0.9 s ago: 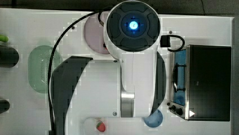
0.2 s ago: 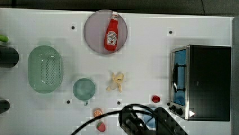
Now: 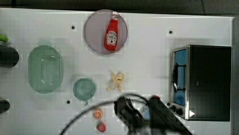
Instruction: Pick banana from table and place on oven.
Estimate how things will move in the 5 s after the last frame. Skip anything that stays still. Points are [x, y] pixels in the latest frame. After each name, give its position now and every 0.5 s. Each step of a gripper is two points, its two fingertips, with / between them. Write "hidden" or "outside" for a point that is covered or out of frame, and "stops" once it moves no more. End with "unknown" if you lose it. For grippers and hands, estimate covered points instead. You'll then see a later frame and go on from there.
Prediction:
peeled toy banana: [116, 82] hidden hidden hidden hidden hidden hidden [115, 63] hidden [157, 59] [193, 70]
gripper: [149, 127]/[128, 104] [131, 94]/[115, 80] [128, 89]/[115, 78] [124, 84]/[112, 73] [121, 94]/[111, 83] [118, 86]/[113, 81] [117, 83]/[113, 79] [120, 74]/[115, 68] [127, 81]/[121, 73] [162, 76]/[156, 68] [203, 81]/[197, 74]

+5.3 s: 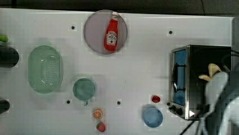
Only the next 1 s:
peeled toy banana: [214, 76] [222, 81] hidden
gripper: [223, 92]/[216, 85] [235, 103]/[223, 91] [233, 96]/[215, 82]

